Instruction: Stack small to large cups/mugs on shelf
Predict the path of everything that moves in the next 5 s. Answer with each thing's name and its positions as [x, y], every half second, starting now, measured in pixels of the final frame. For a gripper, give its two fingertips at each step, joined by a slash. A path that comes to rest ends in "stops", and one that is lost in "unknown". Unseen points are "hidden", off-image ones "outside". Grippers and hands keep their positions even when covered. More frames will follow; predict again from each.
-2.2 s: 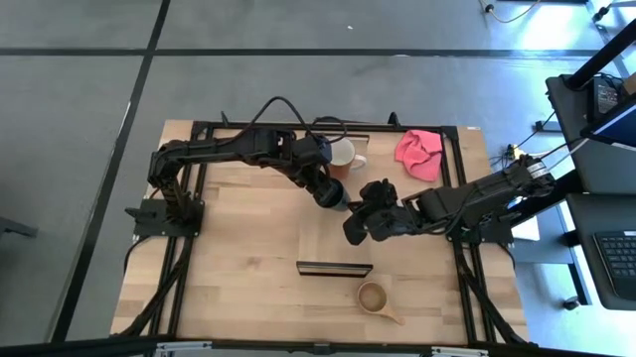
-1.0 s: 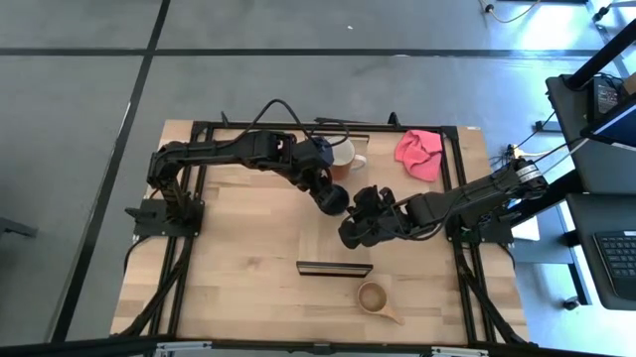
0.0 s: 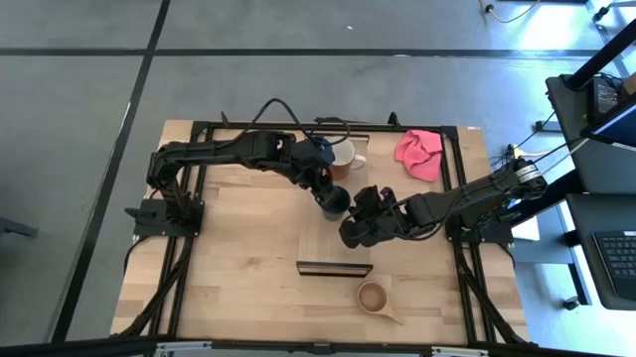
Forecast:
robot's left gripper: [329, 185]/[332, 189] [309, 184]/[312, 188] [317, 221]/[320, 225] [324, 214]/[327, 217] [325, 211]/[328, 214] [317, 249]/[319, 253] [313, 257]/[315, 261] [314, 256]/[316, 261] [316, 251]/[317, 256] [315, 252]/[317, 257] [314, 257]/[315, 261]
robot's right gripper: [349, 210]/[350, 210] [357, 216]/[357, 216] [361, 230]/[362, 230] [363, 234]/[363, 234] [363, 234]/[363, 234] [374, 269]/[374, 269] [399, 288]/[404, 284] [392, 293]/[398, 290] [384, 296]/[389, 293] stops

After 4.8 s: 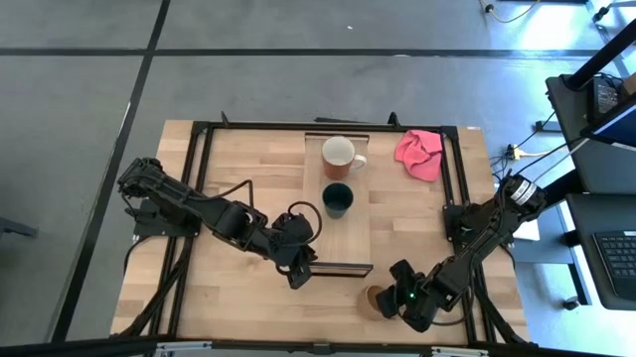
wooden cup with handle: [377, 304] [380, 302] [376, 291] [359, 267] [341, 244] [339, 239] stops
robot's left gripper: [315, 254]/[317, 258] [303, 248]/[305, 252] [297, 244]/[299, 249] [286, 248]/[289, 252] [283, 250]/[286, 254] [282, 249]/[285, 253] [282, 249]/[285, 253] [282, 248]/[285, 252] [282, 249]/[285, 253] [303, 231]/[303, 238] [271, 238]/[268, 245]
robot's right gripper: [384, 295]/[385, 294] [389, 299]/[390, 298] [387, 265]/[388, 264] [356, 230]/[358, 229] [344, 227]/[345, 225] [344, 227]/[345, 225] [347, 226]/[348, 224] [345, 229]/[349, 224] [349, 220]/[354, 215] [348, 209]/[352, 202] [351, 237]/[353, 228]

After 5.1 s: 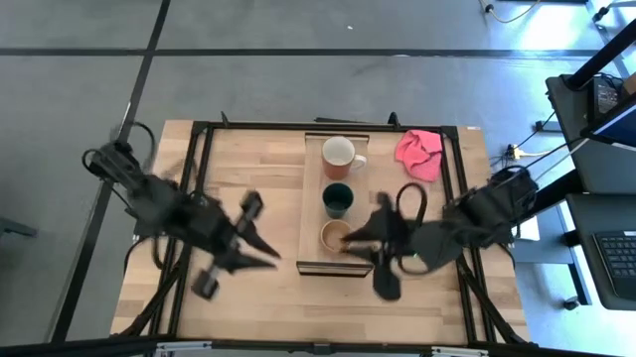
robot's left gripper: [279, 257]/[275, 264] [319, 294]/[315, 301] [271, 279]/[264, 286] [231, 263]/[226, 269] [245, 225]/[240, 231] [261, 179]/[259, 184] [272, 166]/[270, 171] [269, 182]/[267, 186] [269, 188]/[268, 192] [269, 197]/[269, 200] [267, 208]/[267, 211]
robot's right gripper: [342, 249]/[343, 240] [313, 294]/[312, 283] [329, 344]/[322, 332] [370, 300]/[363, 290] [419, 238]/[413, 230] [410, 198]/[406, 191] [405, 186]/[402, 181] [405, 193]/[402, 188] [401, 198]/[399, 193] [395, 194]/[395, 190] [393, 199]/[394, 195]

